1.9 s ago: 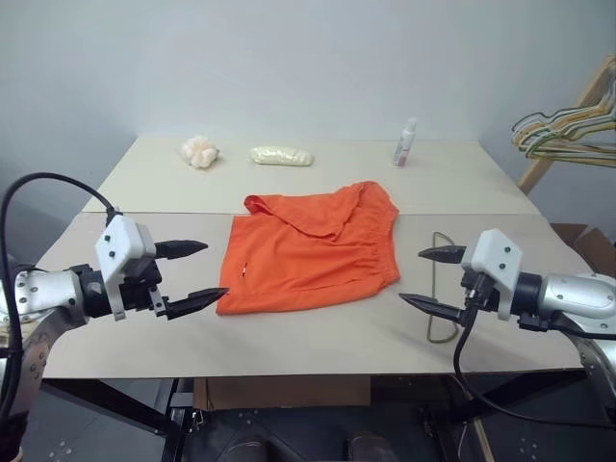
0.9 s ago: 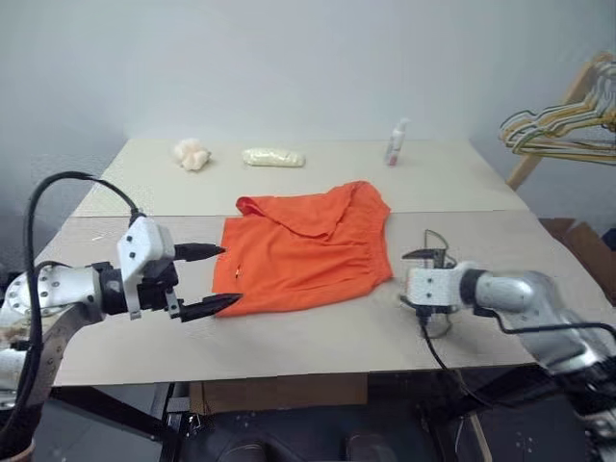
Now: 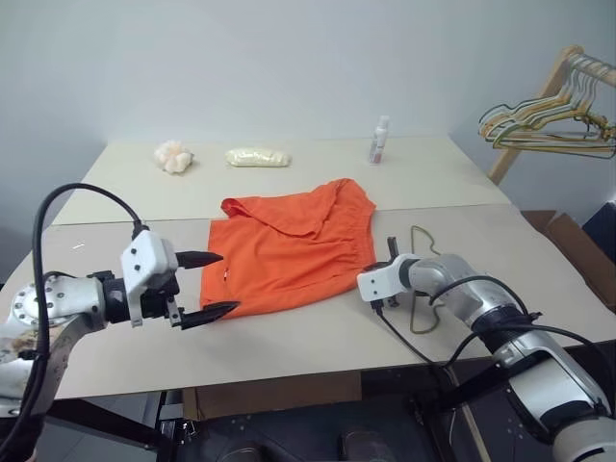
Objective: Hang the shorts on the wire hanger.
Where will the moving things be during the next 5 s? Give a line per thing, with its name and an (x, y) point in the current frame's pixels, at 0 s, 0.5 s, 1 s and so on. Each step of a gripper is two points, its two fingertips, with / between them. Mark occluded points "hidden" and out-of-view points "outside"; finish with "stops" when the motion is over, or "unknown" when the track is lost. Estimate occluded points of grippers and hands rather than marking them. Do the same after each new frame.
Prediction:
orange shorts: (290, 249) (289, 251) (289, 250) (287, 268) (283, 255) (277, 250) (269, 266) (272, 294) (275, 295) stops
olive wire hanger: (429, 278) (432, 279) (431, 278) (425, 277) (416, 274) (402, 271) (401, 272) (422, 277) (425, 279) (426, 277) (448, 258)
left gripper: (223, 257)/(241, 303) (221, 270)/(224, 316) (217, 288)/(217, 302) (200, 296)/(199, 303) (207, 259)/(206, 265) (200, 275)/(199, 282) (193, 346)/(192, 351) (218, 367)/(206, 401) (256, 254)/(262, 309) (271, 253)/(275, 307) (269, 240)/(274, 293)
right gripper: (363, 269)/(364, 276) (364, 269)/(365, 275) (366, 269)/(367, 274) (370, 278)/(371, 284) (356, 241)/(357, 247) (350, 249)/(351, 254) (344, 265)/(346, 270) (371, 300)/(375, 322) (432, 305)/(421, 309) (426, 305)/(420, 309) (447, 304)/(443, 308)

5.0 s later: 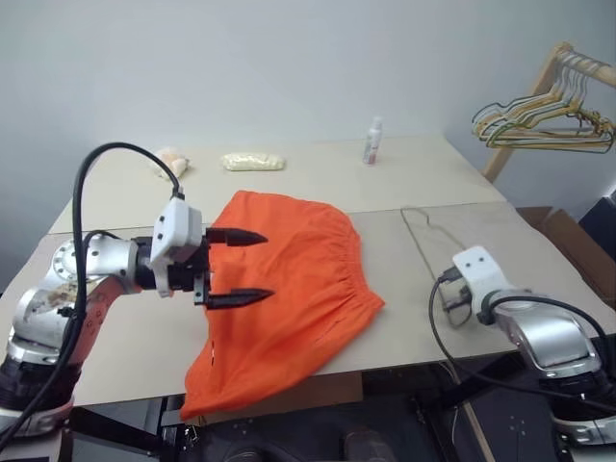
orange shorts: (278, 295) (268, 302) (267, 301) (267, 300) (268, 300) (279, 295) (285, 292) (282, 293) (288, 289) stops
olive wire hanger: (448, 258) (344, 213) (332, 205) (323, 203) (327, 216) (333, 218) (350, 228) (443, 269) (431, 274) (430, 270) (409, 269)
left gripper: (269, 240)/(274, 293) (274, 197)/(291, 237) (282, 230)/(288, 249) (282, 247)/(282, 252) (273, 248)/(273, 253) (278, 251)/(278, 256) (275, 232)/(277, 255) (271, 227)/(277, 273) (273, 237)/(279, 283) (272, 242)/(278, 290) (269, 242)/(276, 290)
right gripper: (447, 304)/(443, 308) (401, 217)/(402, 222) (392, 204)/(393, 210) (387, 197)/(387, 210) (400, 198)/(396, 244) (373, 238)/(372, 253) (390, 268)/(389, 272) (449, 321)/(448, 325) (434, 329)/(433, 333) (430, 321)/(429, 325) (410, 319)/(409, 323)

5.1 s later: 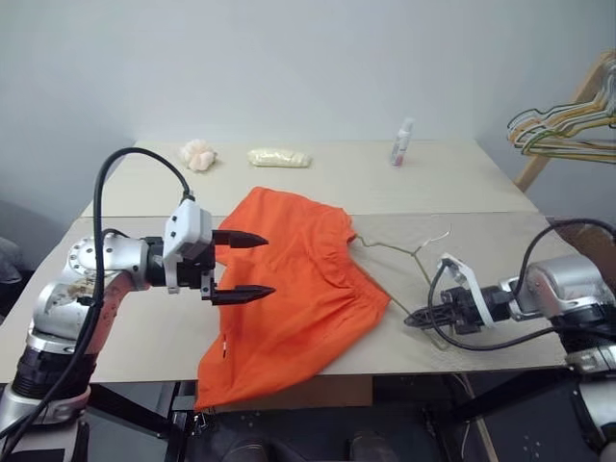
orange shorts: (288, 288) (286, 286) (278, 289) (273, 290) (270, 291) (276, 281) (280, 270) (268, 280) (265, 287) (259, 291) (255, 289)
olive wire hanger: (403, 269) (418, 273) (409, 279) (393, 273) (372, 254) (359, 235) (350, 204) (308, 209) (293, 221) (290, 220) (291, 194)
left gripper: (269, 242)/(275, 290) (267, 242)/(274, 290) (267, 243)/(273, 291) (266, 245)/(273, 294) (265, 245)/(271, 295) (262, 239)/(269, 289) (259, 232)/(266, 282) (233, 193)/(235, 248) (236, 196)/(228, 243) (237, 229)/(240, 244) (238, 224)/(239, 231)
right gripper: (405, 320)/(404, 323) (422, 323)/(421, 327) (423, 333)/(422, 337) (408, 327)/(407, 331) (384, 304)/(383, 308) (372, 284)/(372, 287) (366, 256)/(366, 259) (341, 255)/(341, 260) (336, 259)/(335, 264) (336, 258)/(335, 264) (372, 200)/(357, 225)

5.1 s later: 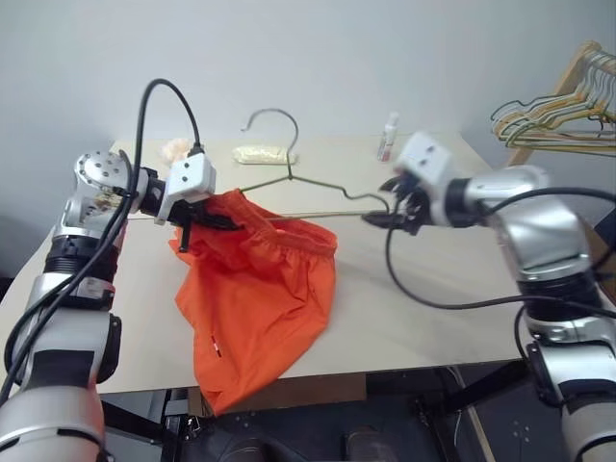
orange shorts: (254, 289) (248, 292) (249, 292) (256, 292) (264, 291) (273, 290) (283, 291) (287, 292) (287, 293) (291, 296) (321, 307)
olive wire hanger: (291, 189) (290, 190) (288, 190) (269, 202) (262, 223) (259, 239) (276, 237) (284, 236) (289, 238) (298, 242) (351, 251)
left gripper: (239, 223)/(239, 228) (239, 224)/(239, 229) (238, 225)/(238, 230) (221, 235)/(221, 240) (211, 250)/(211, 255) (206, 261)/(206, 266) (225, 256)/(225, 261) (234, 254)/(234, 259) (238, 253)/(238, 258) (239, 251)/(239, 263) (245, 220)/(248, 258)
right gripper: (379, 189)/(361, 218) (381, 246)/(358, 268) (325, 268)/(311, 277) (341, 258)/(339, 262) (355, 252)/(353, 256) (369, 247)/(364, 253) (379, 243)/(361, 260) (370, 226)/(352, 253) (331, 244)/(326, 276) (330, 264)/(328, 269) (374, 290)/(372, 295)

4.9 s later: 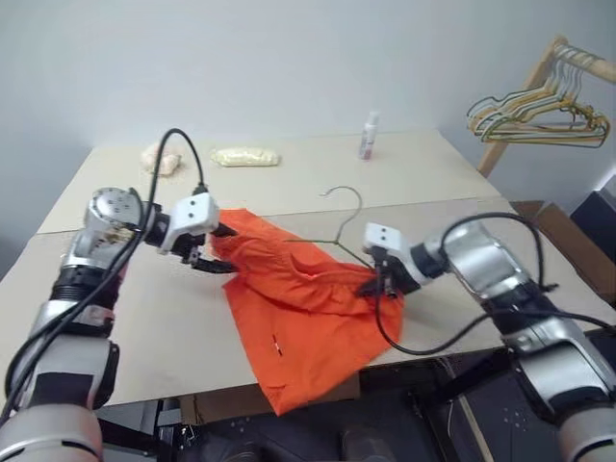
orange shorts: (308, 308) (373, 304) (459, 262) (499, 233) (513, 218) (524, 223) (519, 234) (515, 244) (513, 247) (510, 248) (533, 290)
olive wire hanger: (328, 253) (442, 243) (541, 215) hidden hidden hidden hidden hidden hidden hidden hidden
left gripper: (238, 233)/(238, 270) (274, 169)/(289, 208) (307, 141)/(320, 183) (306, 140)/(316, 183) (306, 145)/(316, 187) (307, 150)/(316, 194) (307, 155)/(315, 199) (307, 161)/(314, 205) (306, 162)/(313, 205) (292, 164)/(303, 205) (233, 236)/(252, 274)
right gripper: (358, 290)/(356, 295) (437, 294)/(436, 298) (523, 244)/(521, 249) (555, 198)/(553, 203) (568, 167)/(566, 172) (576, 174)/(575, 181) (580, 185)/(581, 201) (583, 197)/(587, 221) outside (541, 94)/(520, 142) (392, 191)/(372, 227)

